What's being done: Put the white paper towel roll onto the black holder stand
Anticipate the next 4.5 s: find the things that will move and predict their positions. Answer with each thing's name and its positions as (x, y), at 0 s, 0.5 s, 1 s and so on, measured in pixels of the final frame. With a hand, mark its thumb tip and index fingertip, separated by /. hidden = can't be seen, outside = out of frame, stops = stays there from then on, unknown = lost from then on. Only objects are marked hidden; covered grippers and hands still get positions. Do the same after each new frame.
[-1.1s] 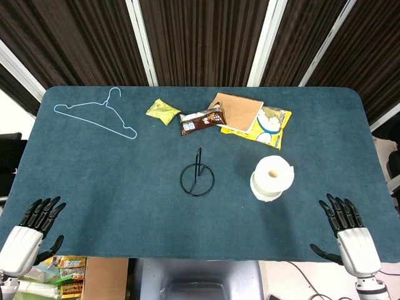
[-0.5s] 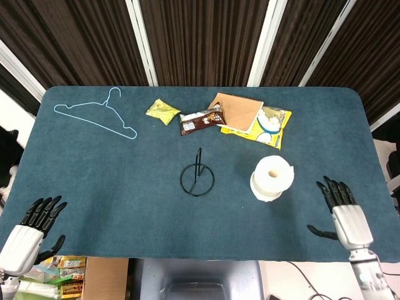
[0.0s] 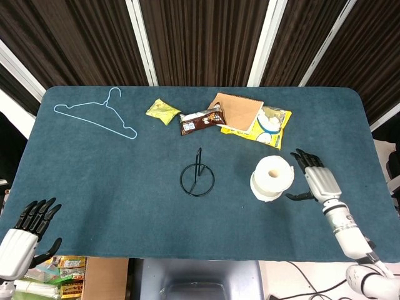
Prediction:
white paper towel roll: (272, 179) (271, 179) (269, 179) (269, 174) (256, 154) (231, 143) (212, 144) (207, 149) (201, 159) (196, 170)
right robot hand: (286, 195)/(291, 153) (277, 192)/(282, 153) (271, 193)/(273, 155) (271, 188)/(275, 153) (261, 174)/(267, 132) (237, 166)/(246, 117) (216, 167)/(224, 116) (210, 170)/(218, 122) (207, 171)/(215, 124) (208, 171)/(214, 121)

